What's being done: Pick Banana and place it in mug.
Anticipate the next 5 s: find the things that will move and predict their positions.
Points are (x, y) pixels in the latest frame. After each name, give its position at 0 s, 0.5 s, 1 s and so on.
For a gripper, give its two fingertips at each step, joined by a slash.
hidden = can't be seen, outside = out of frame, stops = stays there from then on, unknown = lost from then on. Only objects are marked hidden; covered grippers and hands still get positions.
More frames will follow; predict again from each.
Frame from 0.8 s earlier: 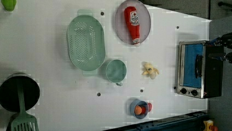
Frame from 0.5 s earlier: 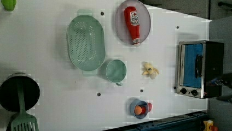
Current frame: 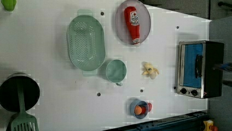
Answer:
yellow peeled plush banana: (150, 71) (150, 71) (150, 71) (152, 70) (153, 69) (160, 68) (179, 67) (185, 67) (152, 76) (139, 72) (130, 69)
black robot gripper: (213, 67)/(222, 83) (185, 69)/(191, 79) (158, 71)/(160, 74) (150, 71)/(150, 73) (147, 72)/(148, 74) (152, 73)/(152, 75) (169, 73)/(169, 75) (172, 74)/(172, 76) (140, 83)/(138, 85) (128, 77)/(127, 79) (119, 73)/(118, 76)

